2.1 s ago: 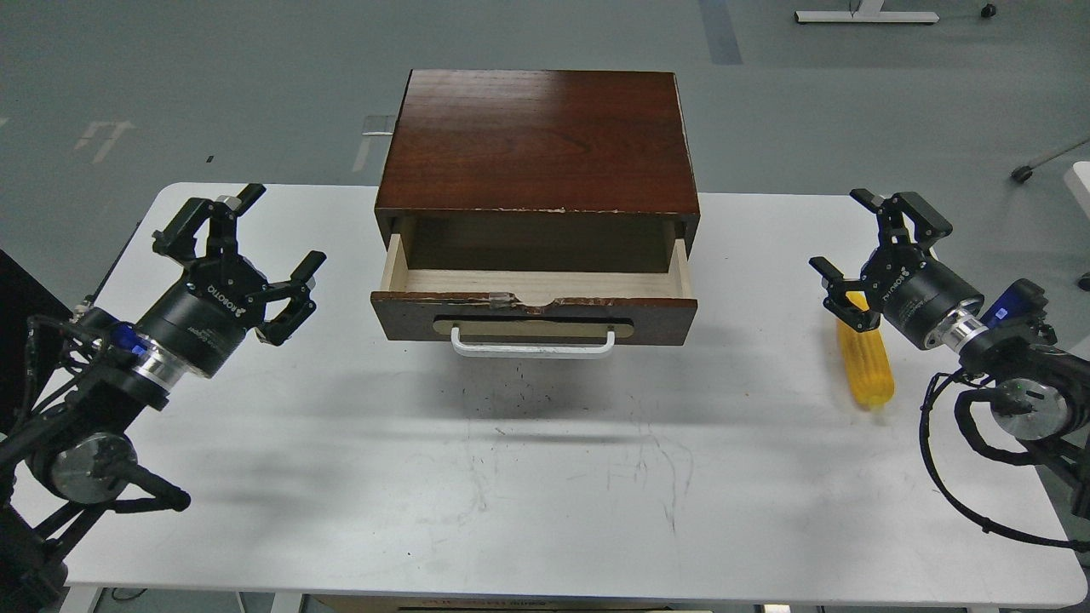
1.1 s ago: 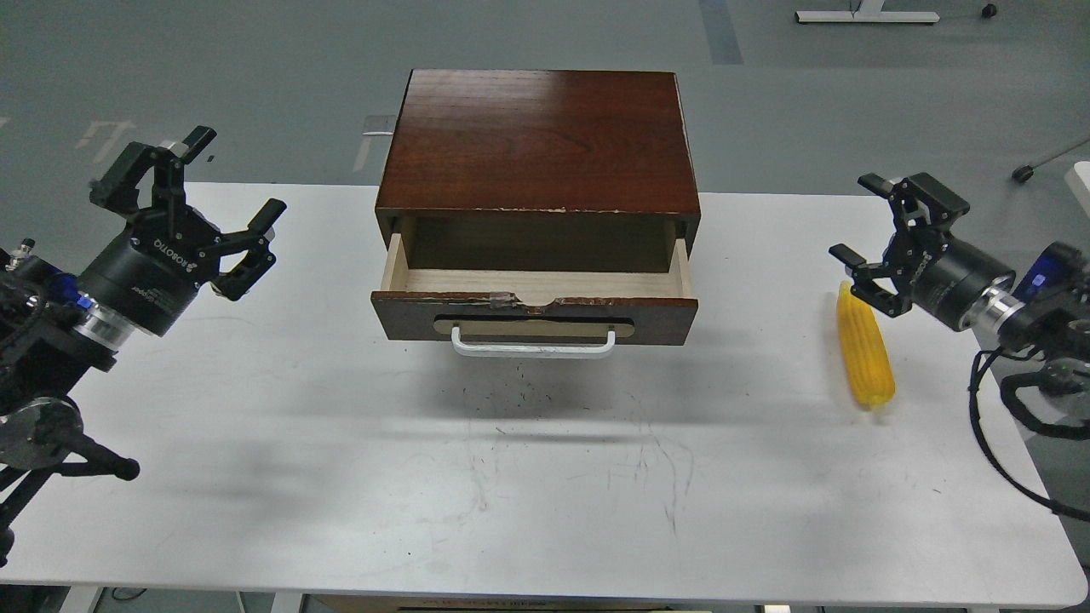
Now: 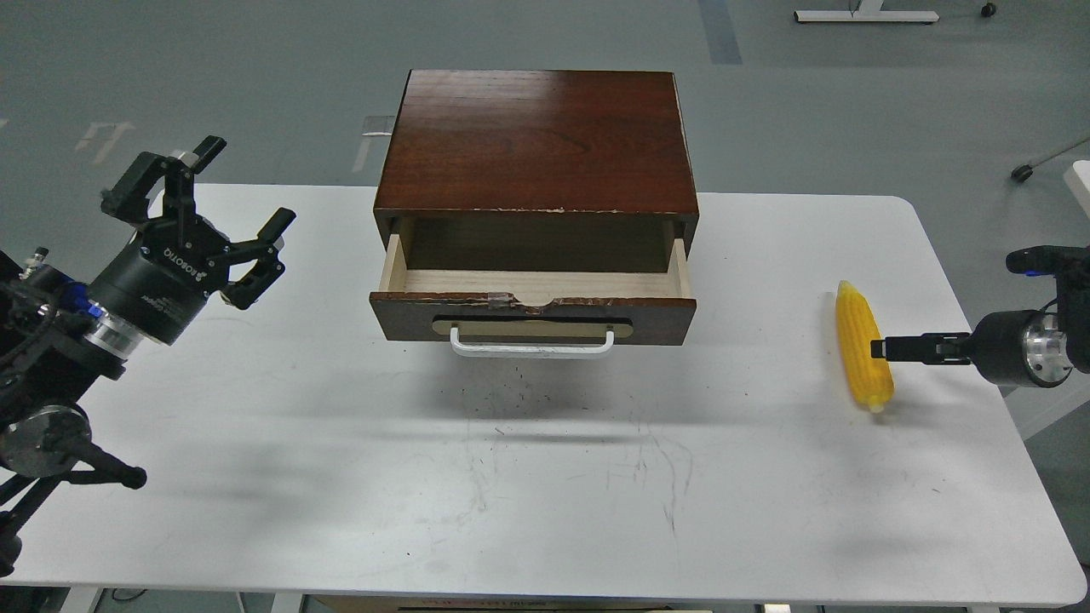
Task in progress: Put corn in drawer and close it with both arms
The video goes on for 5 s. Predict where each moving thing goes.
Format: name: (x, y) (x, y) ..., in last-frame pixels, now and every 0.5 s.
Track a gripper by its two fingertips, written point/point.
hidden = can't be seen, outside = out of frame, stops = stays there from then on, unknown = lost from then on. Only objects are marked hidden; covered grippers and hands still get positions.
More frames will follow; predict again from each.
yellow corn cob: (863, 347) (861, 340) (833, 269) (657, 83) (561, 170) (529, 244) (533, 280) stops
robot's left gripper: (207, 133)/(280, 198) (208, 134)/(280, 199) (210, 134)/(282, 199) (208, 132)/(280, 197) (207, 132)/(278, 198) (204, 139)/(274, 205) (203, 140)/(273, 206) (199, 136)/(271, 202) (207, 143)/(277, 208) (216, 133)/(273, 201) (451, 191)/(443, 206)
robot's right gripper: (877, 349)/(932, 351) (852, 363)/(888, 362) (844, 296)/(846, 296) (681, 114)/(684, 112) (578, 217)/(579, 213) (572, 268)/(578, 240) (563, 286)/(576, 224) (528, 129)/(579, 85) (751, 25)/(755, 89) (836, 107)/(806, 174) (843, 136)/(815, 200)

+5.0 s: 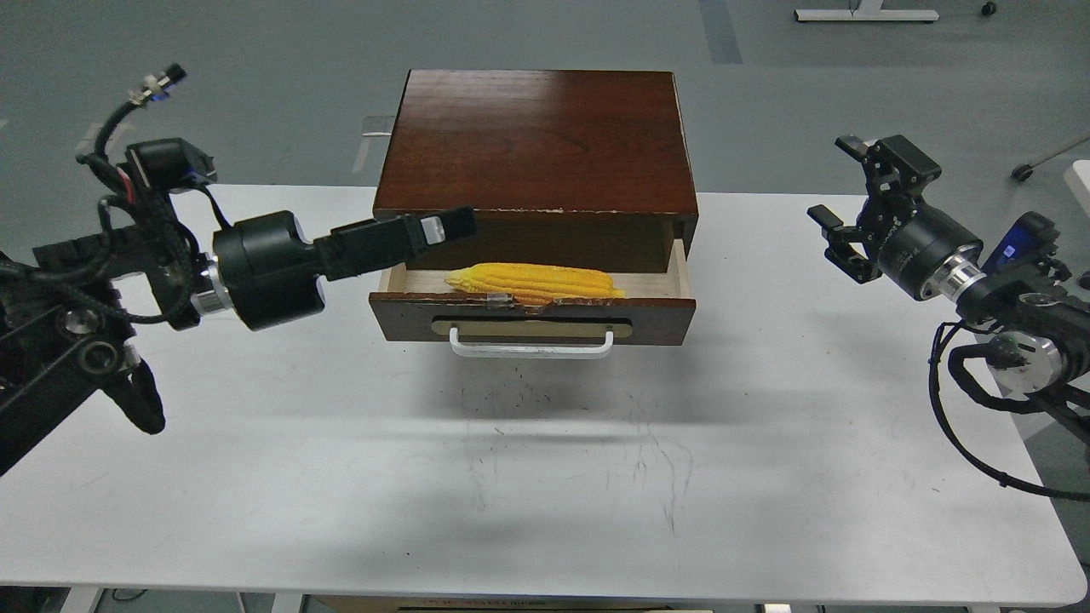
yellow corn cob: (535, 283) (535, 283) (535, 283) (535, 283) (535, 283) (535, 283) (534, 278) (531, 267) (533, 254) (533, 239) (535, 228)
wooden drawer with white handle: (535, 286) (535, 286) (535, 286) (535, 286) (535, 286) (535, 286) (533, 281) (533, 268) (533, 254) (535, 240) (535, 230)
robot's left gripper: (458, 198)/(449, 210) (557, 383)/(548, 372) (546, 403)/(546, 403) (529, 385)/(529, 385) (528, 373)/(528, 373) (521, 362)/(521, 362) (516, 356)/(516, 356) (513, 340)/(513, 340) (508, 320)/(508, 320) (498, 302)/(498, 302) (494, 291)/(494, 291)
robot's right gripper: (843, 137)/(815, 201) (845, 166)/(819, 228) (844, 166)/(817, 228) (845, 166)/(819, 228) (844, 173)/(818, 234) (842, 175)/(816, 237) (842, 181)/(817, 242) (842, 185)/(816, 246) (843, 188)/(817, 248) (843, 192)/(818, 253) (843, 197)/(819, 257)

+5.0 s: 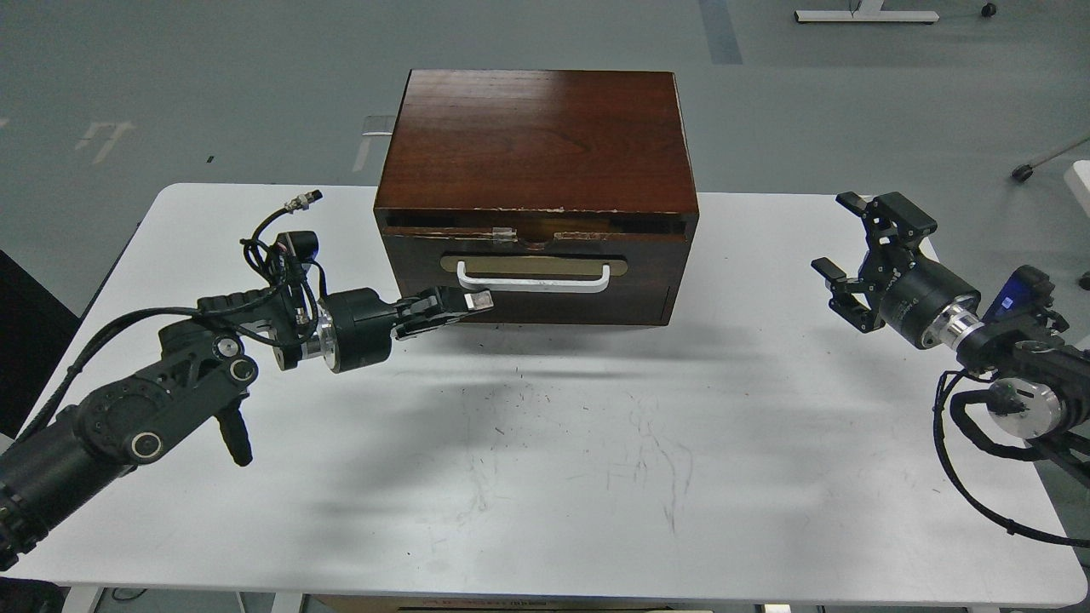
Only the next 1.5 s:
robot's left gripper: (493, 291)/(493, 291) (491, 274)/(491, 274) (491, 269)/(491, 269) (479, 277)/(468, 297)

